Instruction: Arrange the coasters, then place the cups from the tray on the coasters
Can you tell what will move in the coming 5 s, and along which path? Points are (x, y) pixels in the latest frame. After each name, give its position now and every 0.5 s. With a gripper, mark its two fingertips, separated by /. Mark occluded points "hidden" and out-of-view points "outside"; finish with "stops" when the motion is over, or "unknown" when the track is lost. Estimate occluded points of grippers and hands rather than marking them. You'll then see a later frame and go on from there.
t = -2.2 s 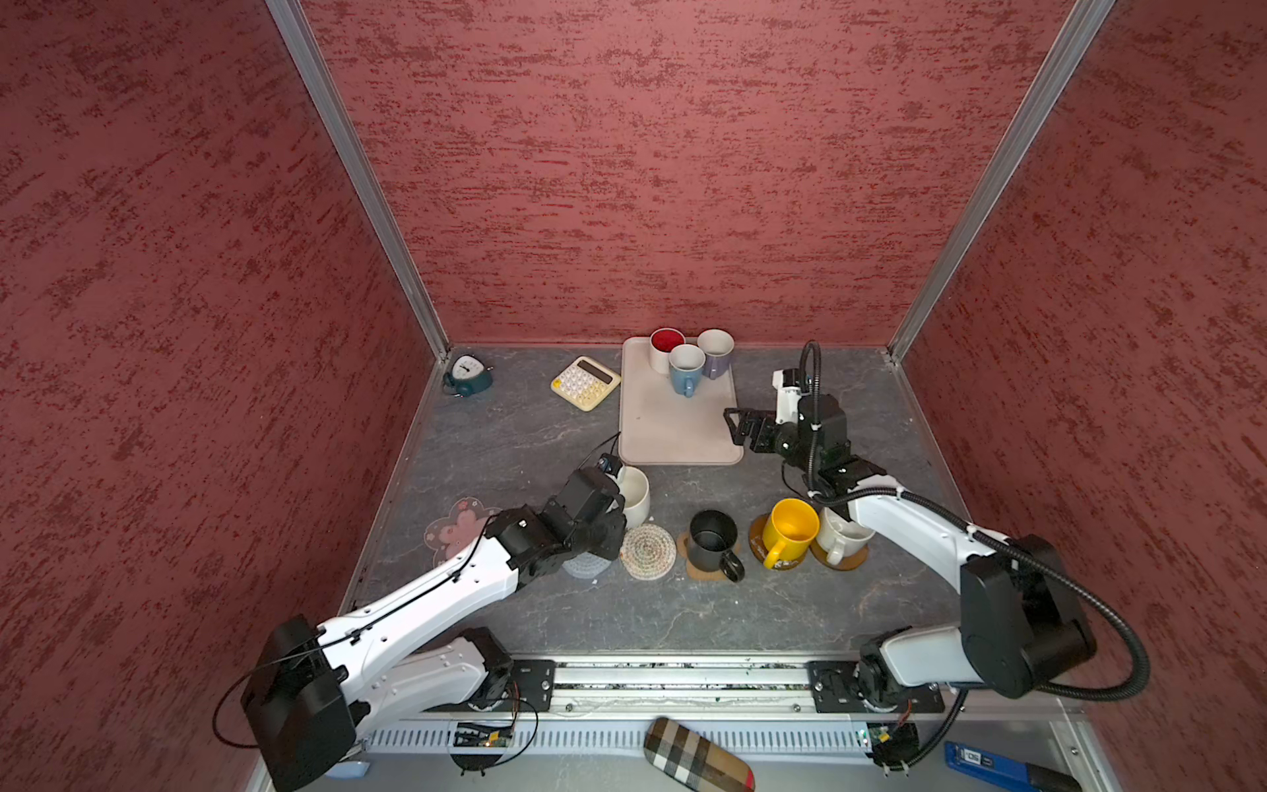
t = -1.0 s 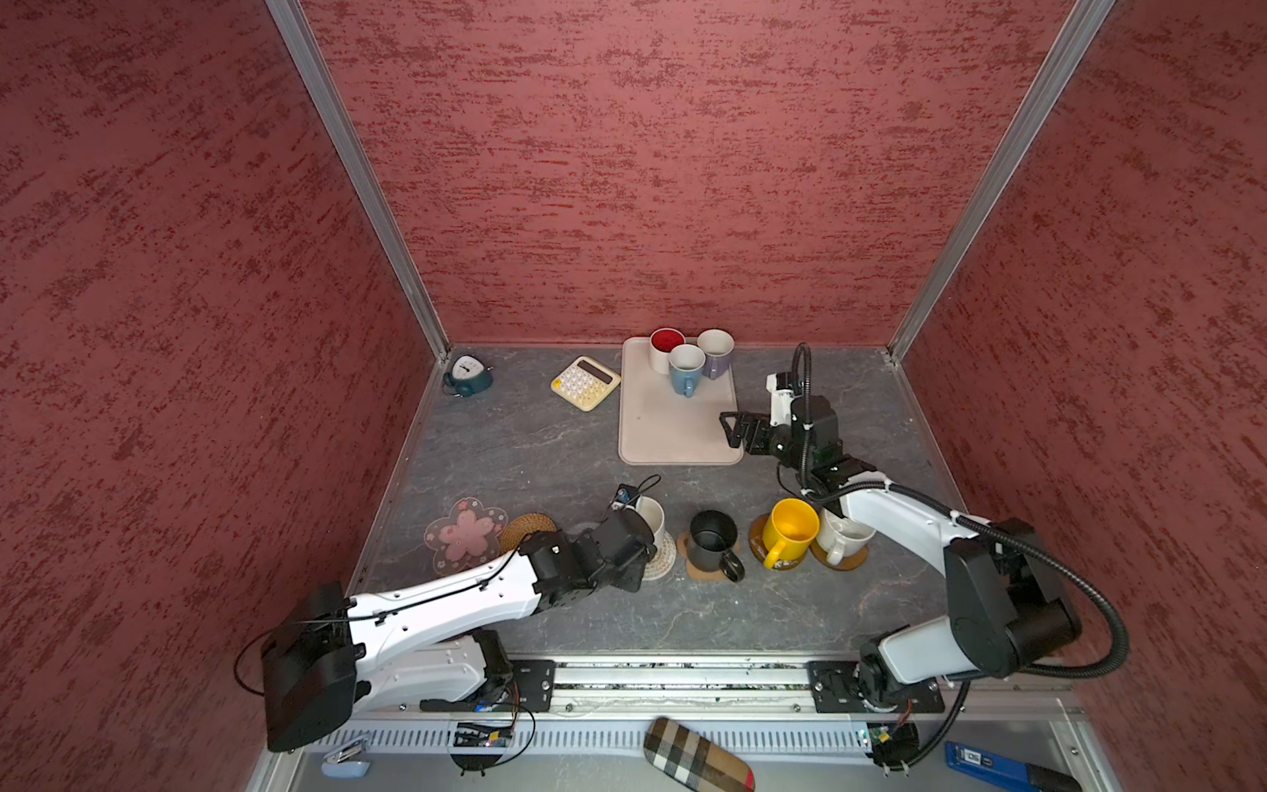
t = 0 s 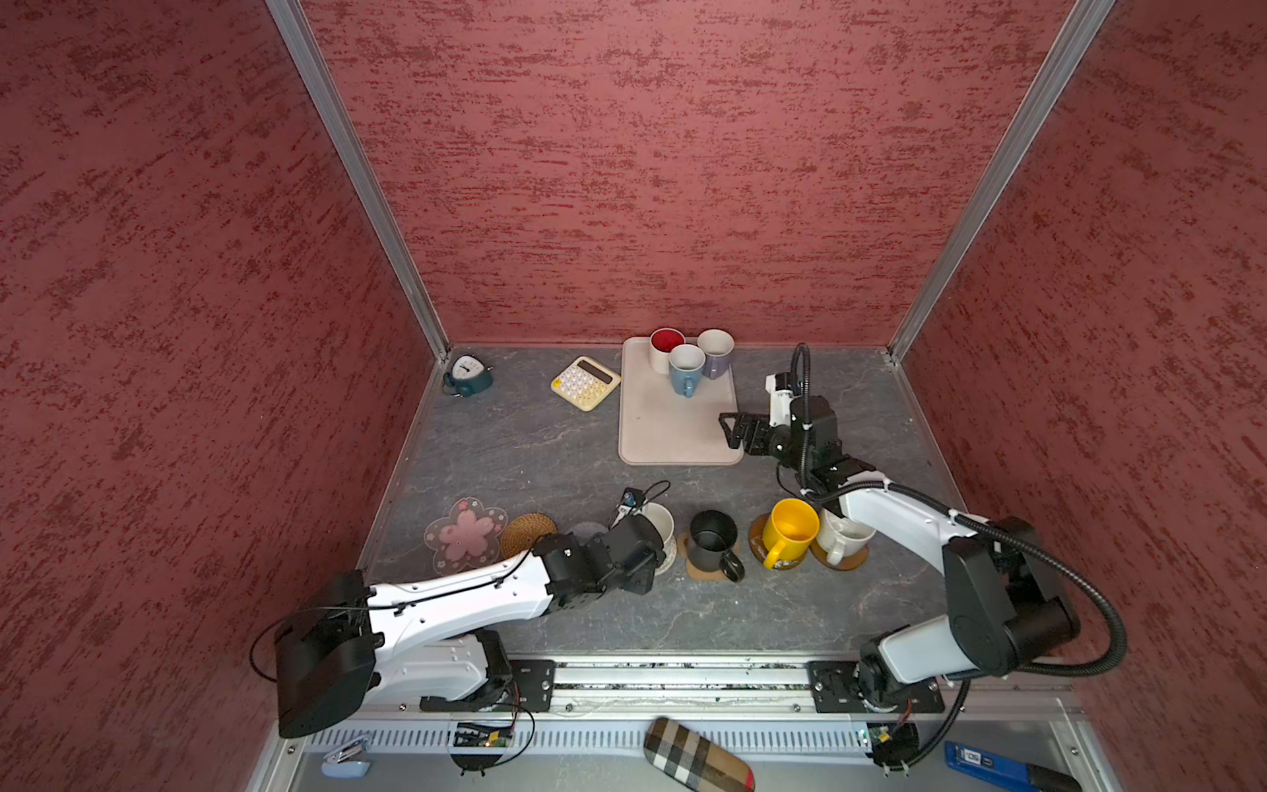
light blue mug: (687, 368) (687, 368) (687, 368) (687, 368) (687, 368) (687, 368) (687, 368) (664, 377) (637, 386) (609, 423) (585, 456)
robot's left gripper: (626, 552)/(655, 561) (608, 520)/(659, 528) (569, 500)/(617, 495) (559, 511)/(604, 504) (559, 515)/(602, 507) (560, 513)/(603, 505) (560, 510)/(602, 502) (551, 507)/(594, 498) (525, 479)/(570, 465) (498, 473)/(542, 451) (489, 476)/(531, 450)
robot's right gripper: (721, 417)/(758, 419) (718, 407)/(751, 412) (688, 388)/(719, 392) (678, 383)/(704, 386) (673, 379)/(696, 380) (682, 382)/(697, 382) (687, 384)/(693, 383) (675, 393)/(681, 392) (646, 408)/(652, 406) (618, 453)/(625, 450) (599, 476)/(606, 473)

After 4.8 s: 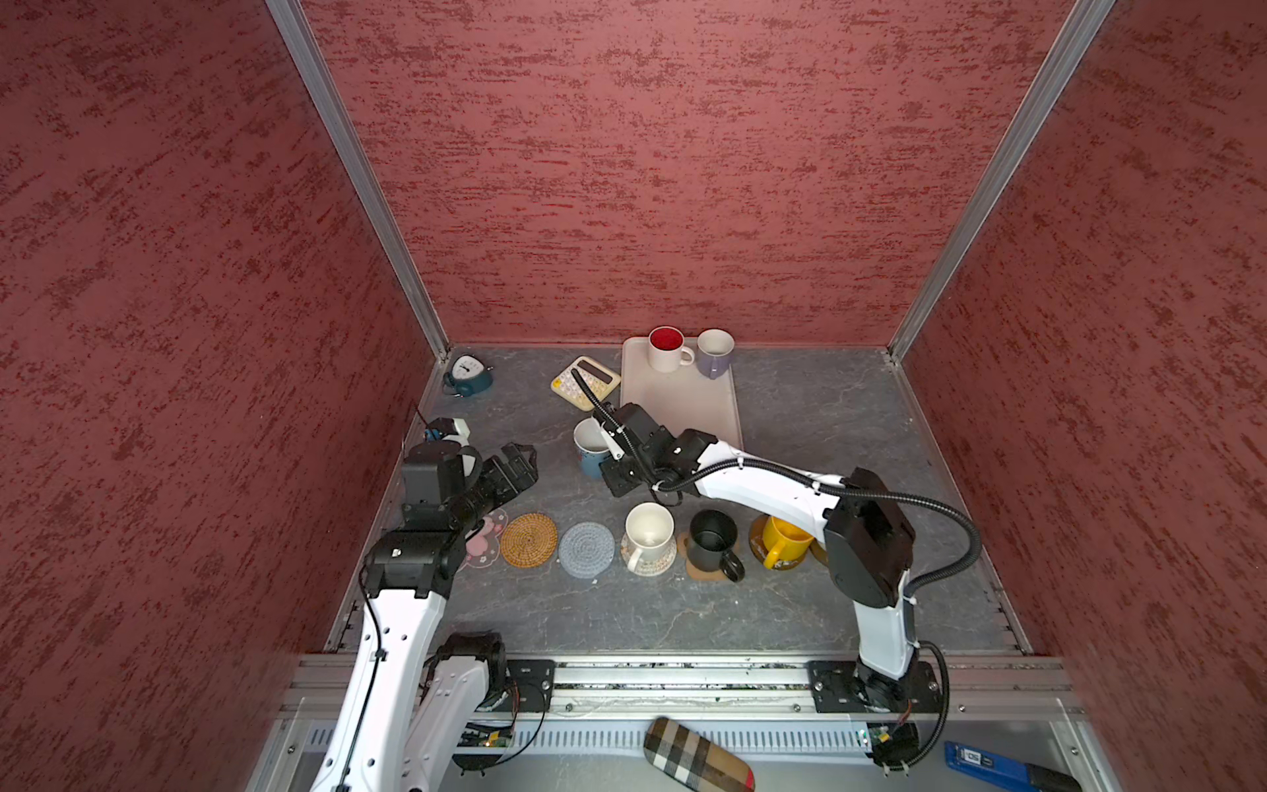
light blue mug: (592, 445) (575, 472) (582, 501) (584, 517) (582, 525) stops
robot's right gripper: (607, 469)/(614, 466) (590, 495)/(597, 491) (598, 529)/(605, 525) (602, 544)/(609, 539) (599, 550)/(605, 545) (596, 552)/(602, 547) (594, 552)/(601, 547) (588, 553)/(601, 543) (584, 555)/(602, 541) (581, 552)/(604, 533) (582, 533)/(610, 509)

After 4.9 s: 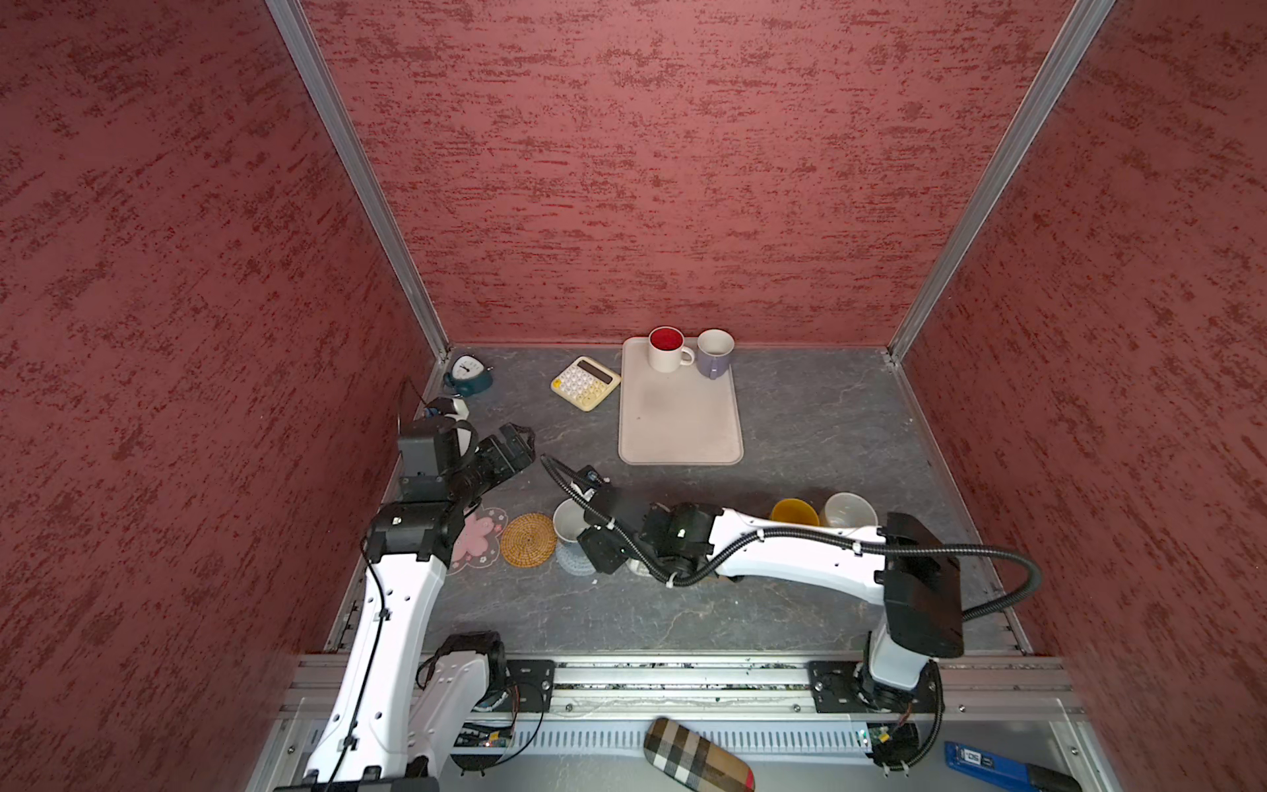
lavender mug: (715, 354) (715, 354) (715, 354) (715, 354) (715, 354) (715, 352) (717, 354) (711, 375) (669, 406) (654, 413) (648, 414)
robot's left gripper: (491, 458)/(532, 433) (522, 446)/(566, 427) (554, 433)/(597, 418) (569, 419)/(613, 408) (572, 411)/(615, 401) (570, 411)/(614, 402) (567, 413)/(613, 405) (559, 437)/(607, 429) (545, 456)/(595, 447) stops
robot's right gripper: (580, 543)/(608, 519) (628, 451)/(658, 438) (693, 393)/(719, 395) (707, 362)/(730, 366) (709, 355)/(729, 358) (714, 358)/(727, 360) (719, 366)/(725, 367) (714, 388)/(720, 388) (673, 421)/(680, 421) (654, 426)/(666, 425) (639, 417)/(652, 417)

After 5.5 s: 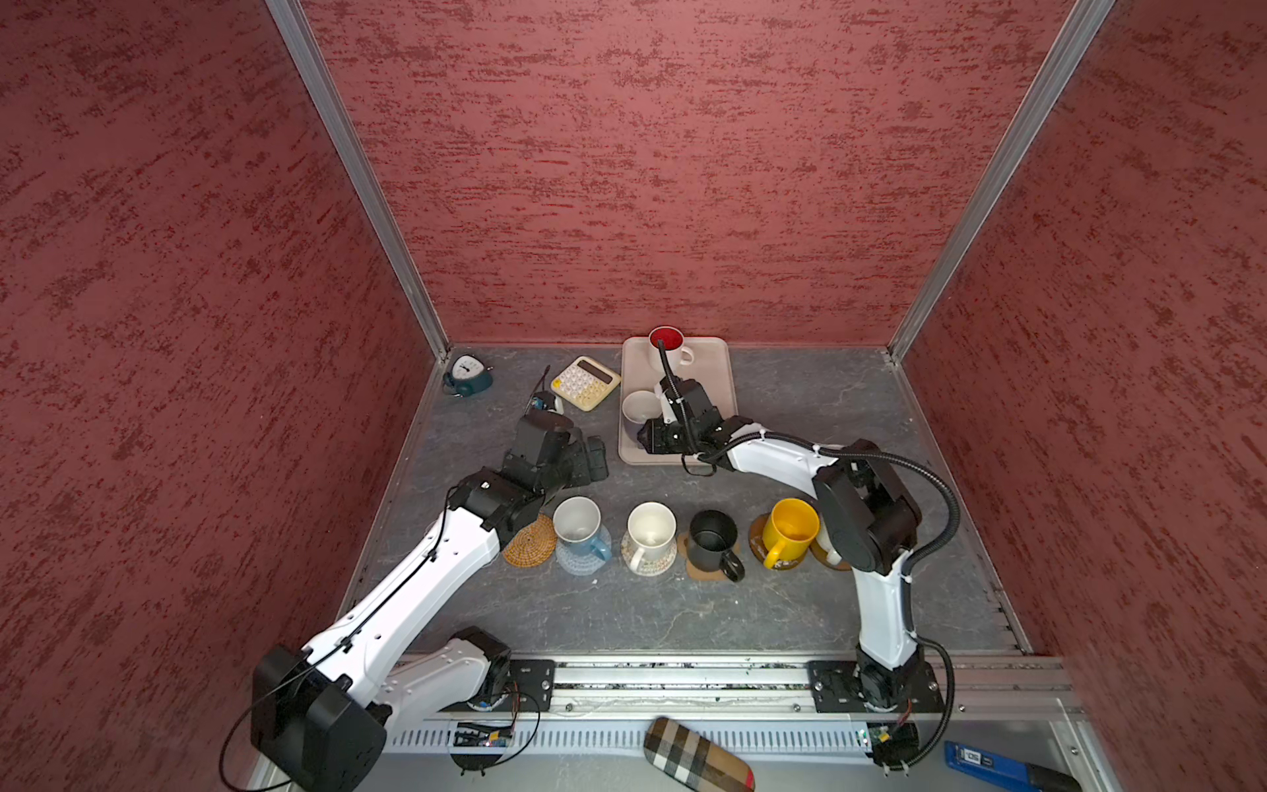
robot's left gripper: (553, 456)/(603, 448) (587, 437)/(629, 436) (625, 435)/(659, 437) (635, 433)/(662, 434) (637, 429)/(659, 430) (642, 432)/(652, 432) (643, 431)/(649, 432) (627, 409)/(634, 409) (569, 434)/(577, 434) (524, 479)/(532, 477) (510, 518)/(518, 515)
robot's right gripper: (639, 435)/(655, 435) (672, 402)/(688, 403) (721, 391)/(738, 396) (725, 387)/(741, 393) (723, 391)/(738, 396) (722, 392)/(737, 397) (722, 391)/(737, 397) (709, 394)/(736, 401) stops

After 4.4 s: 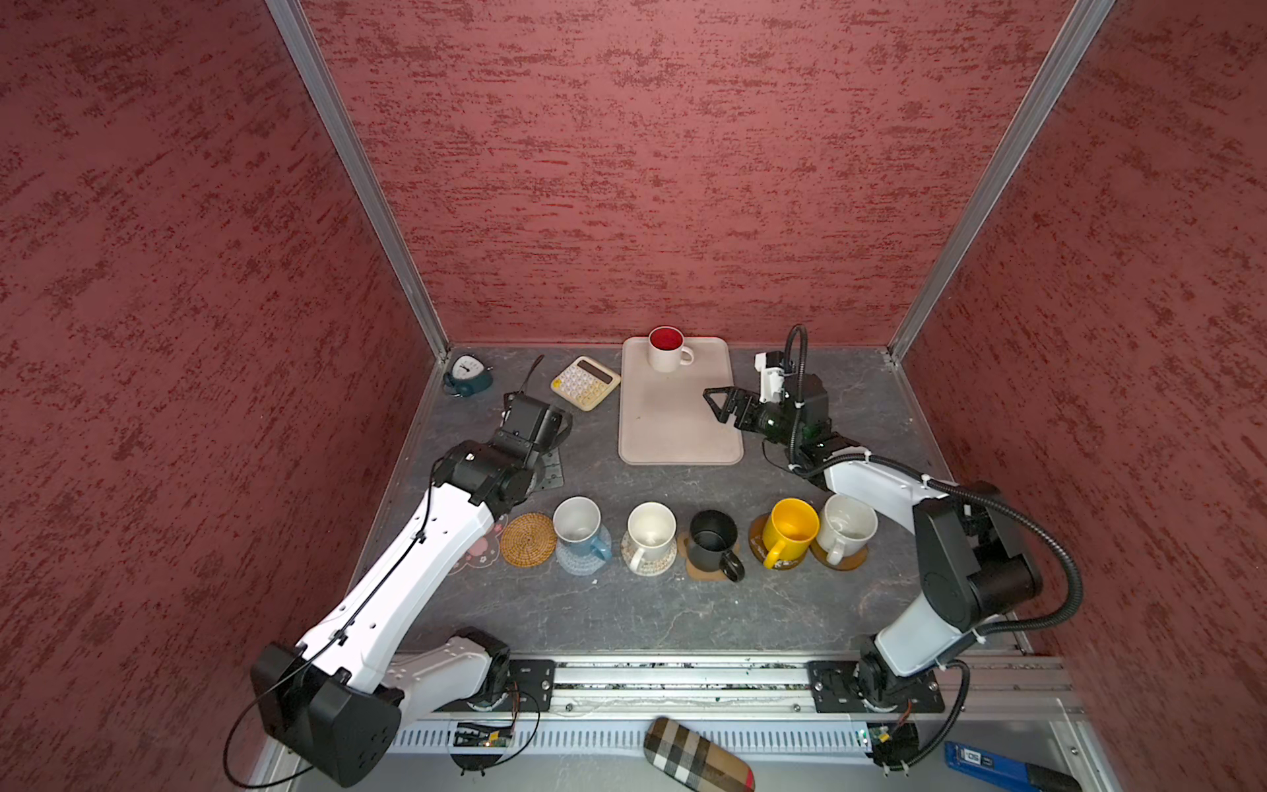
robot's left gripper: (532, 466)/(539, 465) (513, 508)/(521, 505) (510, 526)/(518, 523) (517, 543)/(524, 540) (522, 546)/(529, 544) (525, 544)/(532, 541) (527, 551)/(534, 548) (529, 549)/(536, 546) (514, 554)/(548, 540) (510, 534)/(555, 514) (521, 499)/(573, 482)
robot's right gripper: (706, 392)/(736, 399) (706, 392)/(735, 399) (706, 393)/(735, 400) (705, 394)/(735, 402) (705, 396)/(734, 405) (704, 397)/(734, 405) (704, 397)/(734, 405) (704, 397)/(733, 406) (702, 399)/(730, 406) (703, 388)/(732, 396) (704, 365)/(730, 375)

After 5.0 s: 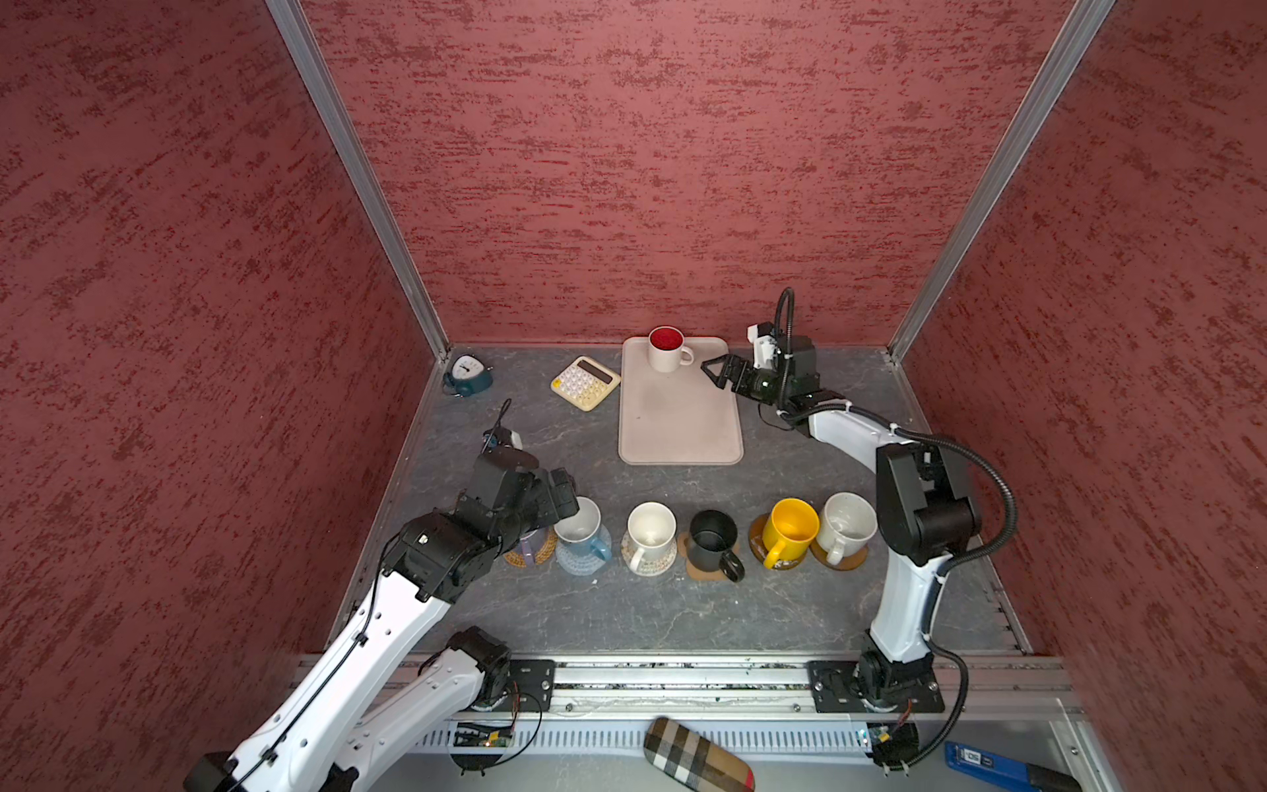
robot's left gripper: (521, 499)/(573, 483) (537, 479)/(588, 468) (541, 467)/(590, 456) (542, 471)/(590, 459) (539, 473)/(587, 461) (536, 475)/(584, 462) stops
robot's right gripper: (704, 365)/(730, 375) (692, 348)/(713, 358) (685, 339)/(702, 348) (683, 337)/(699, 346) (679, 358)/(695, 365) (675, 361)/(694, 365) (679, 335)/(700, 337) (677, 346)/(695, 351) (670, 355)/(688, 357) (659, 370)/(679, 369) (662, 372)/(684, 369)

